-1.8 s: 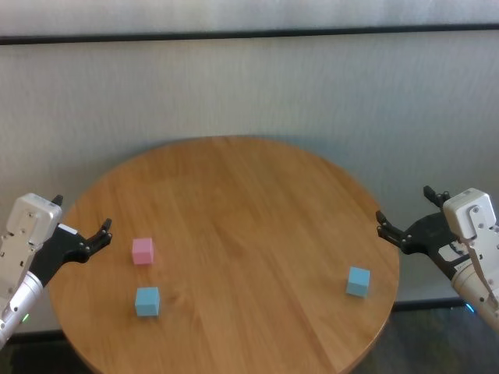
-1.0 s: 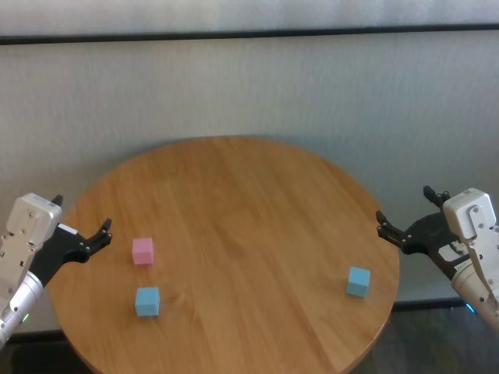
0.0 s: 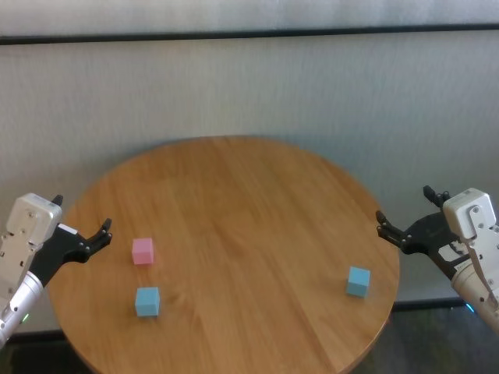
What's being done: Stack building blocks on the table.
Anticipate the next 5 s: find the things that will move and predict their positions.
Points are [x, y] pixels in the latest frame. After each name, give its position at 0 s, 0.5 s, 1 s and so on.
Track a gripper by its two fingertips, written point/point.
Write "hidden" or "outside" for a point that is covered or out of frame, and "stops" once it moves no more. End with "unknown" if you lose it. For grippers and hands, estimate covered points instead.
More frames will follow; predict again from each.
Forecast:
robot's left gripper: [62, 190]/[108, 213] [66, 190]/[112, 214] [86, 197]/[128, 225] [109, 224]/[144, 259] [126, 245]/[155, 284] [138, 263]/[164, 300] [144, 269]/[169, 303] [144, 270]/[170, 301] [146, 274]/[172, 304] [149, 280]/[175, 312] [147, 278]/[173, 309]
robot's right gripper: [378, 210]/[422, 189] [377, 211]/[420, 189] [364, 215]/[406, 191] [343, 225]/[382, 198] [333, 230]/[371, 200] stops

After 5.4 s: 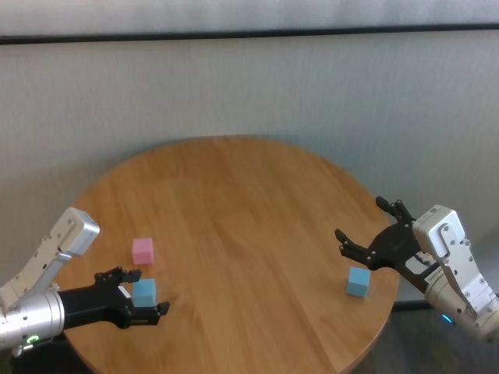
light blue cube: [144, 293] [144, 292] [148, 288] [151, 284] [151, 284] [151, 284] [151, 284] [150, 280] [163, 282] [189, 283] [212, 282]
robot's left gripper: [145, 271]/[172, 302] [142, 266]/[168, 297] [138, 264]/[165, 293] [142, 265]/[169, 294] [141, 263]/[169, 291] [139, 263]/[167, 289] [143, 265]/[165, 286] [149, 269]/[163, 282] [164, 271]/[175, 283] [191, 271]/[201, 285] [217, 274]/[226, 288]

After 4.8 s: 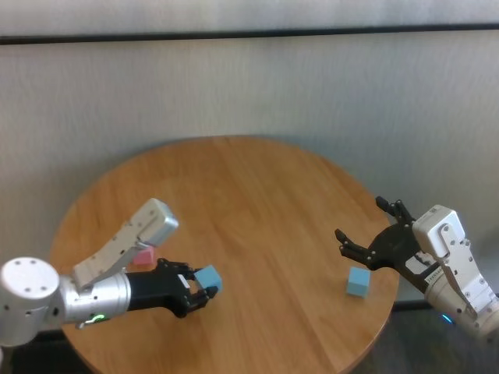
light blue cube: [208, 280] [217, 285] [225, 290] [233, 295] stops
robot's left gripper: [208, 272]/[217, 287] [227, 277]/[236, 291] [233, 278]/[243, 293] [231, 274]/[244, 296] [217, 258]/[239, 289] [178, 216]/[210, 247] [147, 193]/[185, 220] stops
robot's right gripper: [337, 229]/[374, 200] [337, 229]/[374, 200] [337, 229]/[374, 200] [337, 229]/[374, 200] [337, 229]/[374, 200] [337, 229]/[374, 200] [335, 233]/[372, 202] [339, 262]/[371, 226] [354, 296]/[379, 259] [360, 301]/[383, 266] [357, 299]/[379, 264]

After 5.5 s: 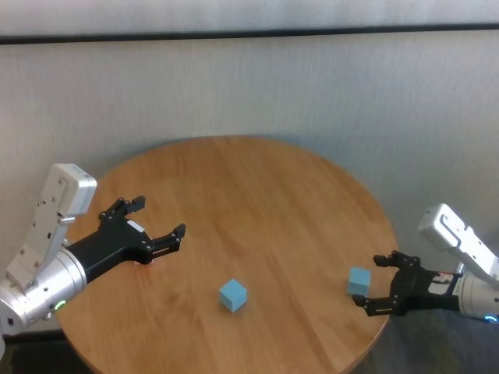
light blue cube: [359, 281] [359, 281] [359, 281] [359, 281] [360, 280] [346, 266] [313, 267] [269, 278] [243, 279] [240, 288] [238, 289]
robot's right gripper: [352, 297]/[372, 262] [348, 295]/[368, 261] [347, 293]/[367, 260] [347, 291]/[365, 263] [351, 286]/[361, 268] [342, 276]/[350, 262] [302, 273]/[307, 257] [261, 285]/[266, 268] [239, 288]/[246, 272] [234, 296]/[240, 280] [230, 294]/[236, 279]

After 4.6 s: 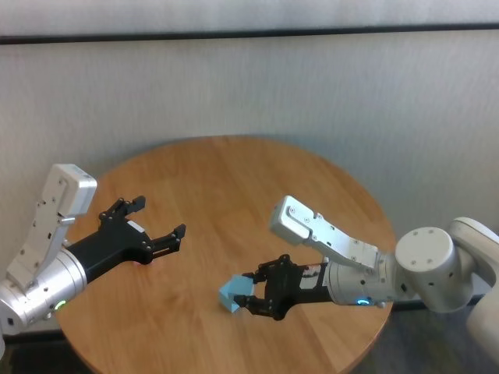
light blue cube: [240, 291] [238, 288] [235, 286] stops
robot's left gripper: [146, 192]/[184, 219] [146, 192]/[184, 219] [146, 192]/[184, 219] [146, 192]/[184, 219] [146, 192]/[184, 219] [146, 192]/[184, 219] [146, 192]/[184, 219] [146, 192]/[184, 219] [146, 192]/[184, 219] [146, 192]/[185, 219] [141, 201]/[180, 226]
robot's right gripper: [234, 297]/[240, 281] [229, 293]/[235, 278] [226, 290]/[233, 275] [226, 291]/[232, 276] [226, 291]/[232, 276] [225, 291]/[232, 276] [224, 293]/[232, 274] [221, 294]/[234, 263] [231, 260]/[253, 224] [262, 222]/[293, 190] [269, 218]/[302, 187]

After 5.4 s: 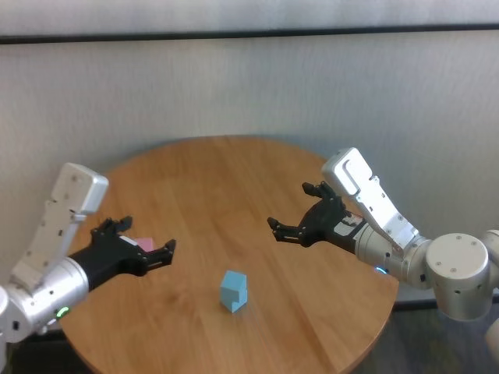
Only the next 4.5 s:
robot's left gripper: [141, 212]/[181, 235] [151, 220]/[193, 238] [133, 221]/[177, 235] [121, 224]/[165, 237] [128, 229]/[171, 242] [125, 232]/[167, 245] [122, 231]/[163, 245] [122, 230]/[163, 243] [123, 227]/[163, 241] [127, 229]/[160, 240]

